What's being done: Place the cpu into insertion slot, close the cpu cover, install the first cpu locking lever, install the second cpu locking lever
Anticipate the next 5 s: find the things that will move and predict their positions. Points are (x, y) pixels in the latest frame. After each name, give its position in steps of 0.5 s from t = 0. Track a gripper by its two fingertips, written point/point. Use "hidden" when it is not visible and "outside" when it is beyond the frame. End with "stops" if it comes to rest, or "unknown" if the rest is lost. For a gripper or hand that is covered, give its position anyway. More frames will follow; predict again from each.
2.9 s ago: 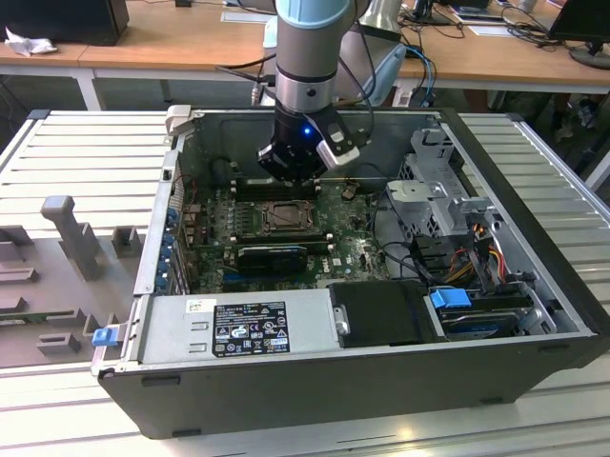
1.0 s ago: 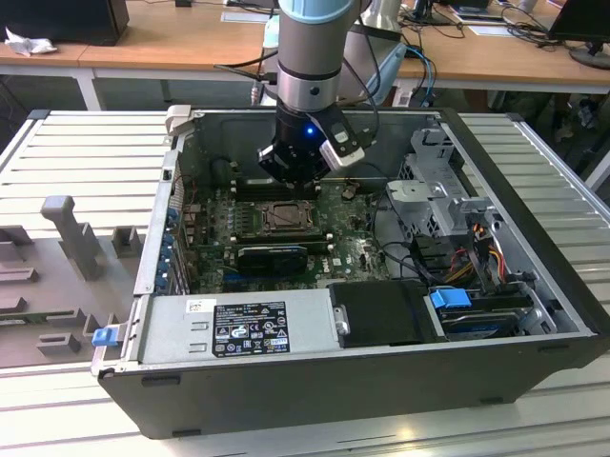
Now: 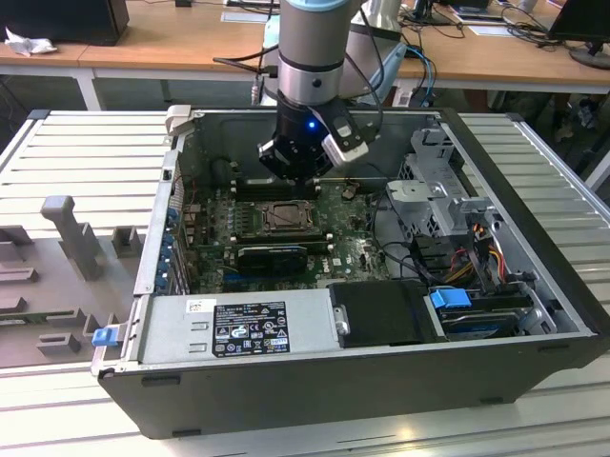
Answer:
metal cpu locking lever: (287, 220) (287, 220) (287, 221) (287, 221) (286, 225) (285, 228) stops
gripper: (300, 208)/(299, 208) (300, 221)/(299, 221) (300, 231)/(300, 231) (288, 233)/(288, 233) (283, 237)/(283, 237) (277, 240)/(276, 240) (268, 240)/(268, 240) (265, 242)/(264, 242) stops

